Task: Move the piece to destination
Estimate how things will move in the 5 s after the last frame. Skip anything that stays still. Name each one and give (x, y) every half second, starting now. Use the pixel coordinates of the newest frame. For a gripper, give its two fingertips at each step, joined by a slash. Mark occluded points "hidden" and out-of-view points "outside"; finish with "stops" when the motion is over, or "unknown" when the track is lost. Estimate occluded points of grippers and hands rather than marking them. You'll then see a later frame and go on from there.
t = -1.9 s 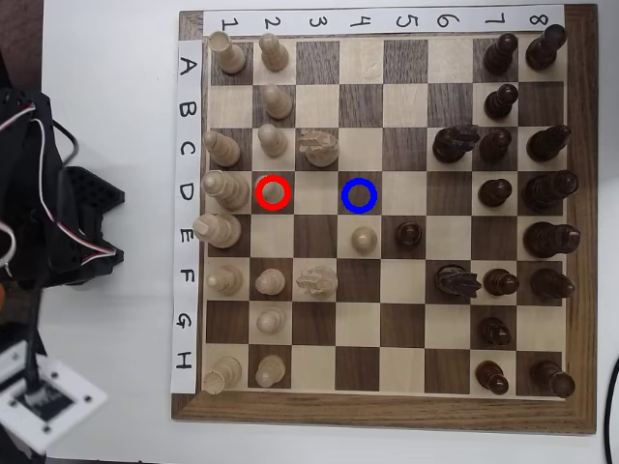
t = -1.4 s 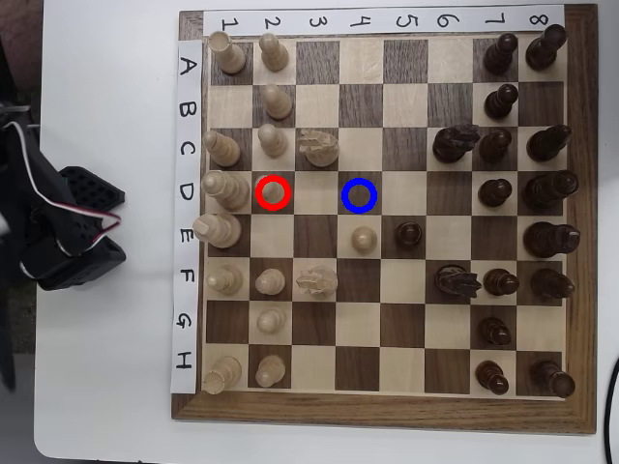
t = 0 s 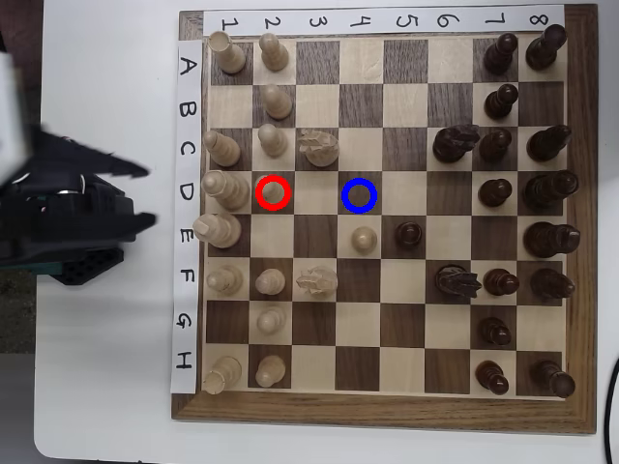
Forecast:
gripper: (188, 183)/(178, 190) (231, 166)/(212, 173) (262, 170)/(234, 177) (253, 171)/(218, 180) (254, 171)/(218, 181) (270, 167)/(235, 177) (270, 172)/(238, 180) (271, 173)/(243, 180) (271, 173)/(248, 180) (273, 174)/(255, 179) (274, 176)/(259, 180)

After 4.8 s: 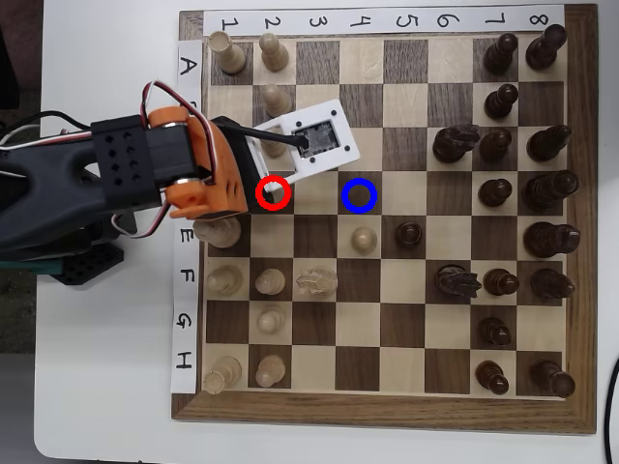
white chess pawn: (274, 191) (274, 191) (274, 191) (278, 190) (282, 188) (293, 184) (314, 177) (336, 170) (343, 175) (350, 180) (357, 186)
gripper: (274, 176)/(256, 181) (275, 177)/(263, 181) (280, 179)/(270, 181) (276, 183)/(267, 185) (284, 176)/(274, 179) (289, 173)/(279, 176) (307, 154)/(297, 158) (339, 158)/(329, 161) (356, 163)/(345, 166) (359, 179)/(349, 180) (361, 176)/(351, 178)

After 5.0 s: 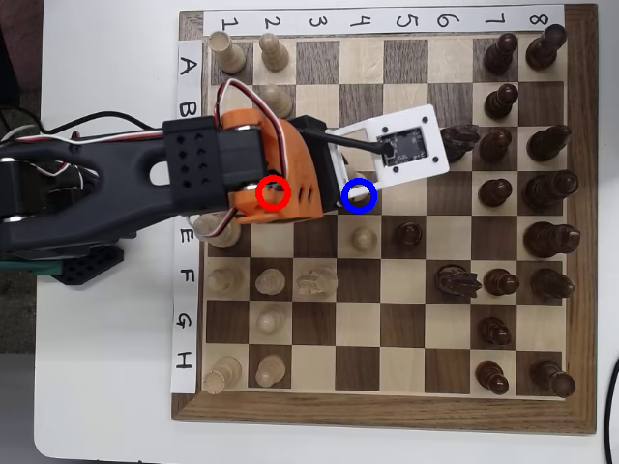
gripper: (361, 176)/(351, 178) (367, 172)/(357, 174) (377, 173)/(367, 175) (383, 183)/(373, 185) (378, 186)/(368, 187) (373, 186)/(363, 187) (367, 182)/(357, 184) (370, 180)/(360, 182) (374, 180)/(364, 181) (376, 179)/(366, 181) (376, 179)/(346, 185)

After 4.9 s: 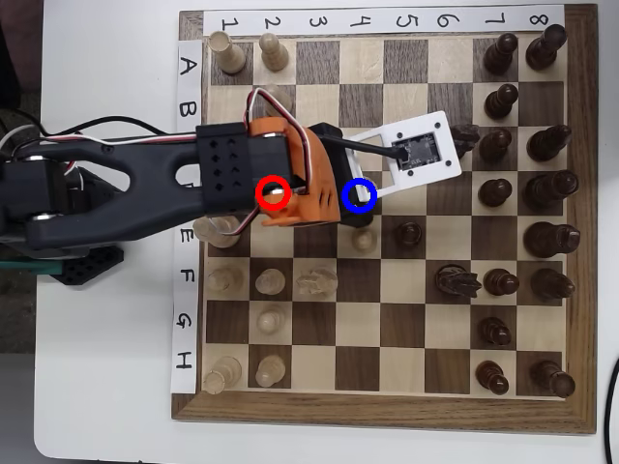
gripper: (376, 179)/(349, 184) (373, 180)/(340, 187) (370, 176)/(349, 181) (371, 169)/(349, 175) (377, 167)/(354, 173) (405, 178)/(394, 180) (249, 203)/(249, 203) (66, 277)/(66, 279) (63, 416)/(62, 417) outside outside

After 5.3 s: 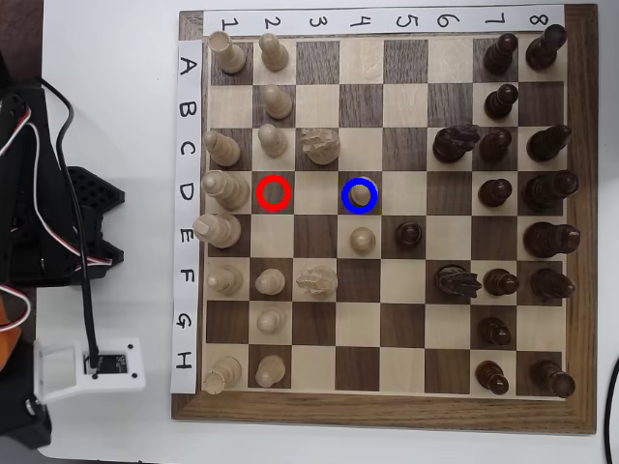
gripper: (56, 445)/(52, 446) (88, 409)/(88, 409) (99, 390)/(99, 390) (102, 383)/(102, 383) (91, 384)/(91, 384) (96, 384)/(96, 384) (94, 384)/(94, 384) (88, 388)/(88, 388) stops

